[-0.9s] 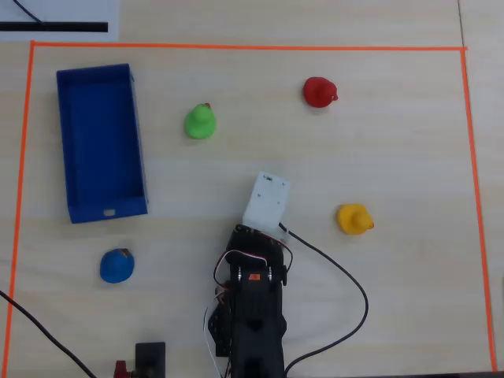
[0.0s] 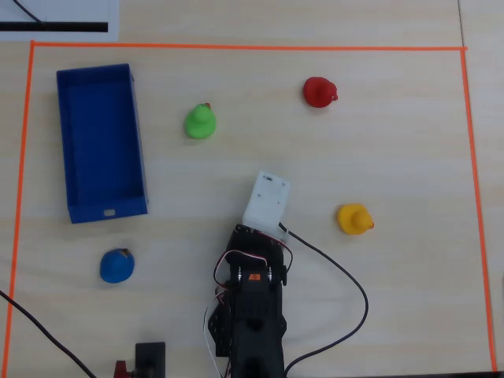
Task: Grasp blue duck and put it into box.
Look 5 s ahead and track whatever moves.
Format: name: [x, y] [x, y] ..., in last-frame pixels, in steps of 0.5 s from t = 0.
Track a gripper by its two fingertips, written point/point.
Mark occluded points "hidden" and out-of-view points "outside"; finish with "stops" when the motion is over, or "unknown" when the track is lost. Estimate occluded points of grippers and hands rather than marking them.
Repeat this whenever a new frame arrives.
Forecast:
gripper: [253, 232]/[251, 232] [253, 232]/[251, 232] [253, 232]/[251, 232] [253, 232]/[251, 232] [245, 232]/[243, 232] [250, 225]/[250, 225] [219, 188]/[208, 184] [157, 248]/[107, 248] [147, 265]/[98, 270] [132, 266]/[81, 271] [134, 264]/[85, 269]

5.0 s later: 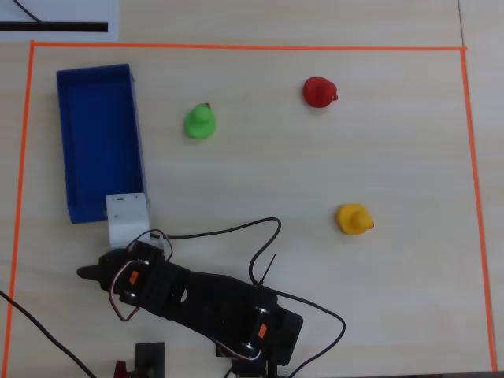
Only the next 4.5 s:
blue rubber duck: hidden hidden [123, 261] [134, 246] [122, 173] [103, 165] [110, 171] stops
gripper: [135, 263]/[86, 267] [137, 260]/[90, 262] [136, 260]/[125, 260] [145, 239]/[138, 238] [134, 166]/[128, 161] [117, 168]/[96, 155] [159, 175]/[153, 173] [235, 218]/[235, 218] [243, 232]/[242, 232] [242, 232]/[240, 232]

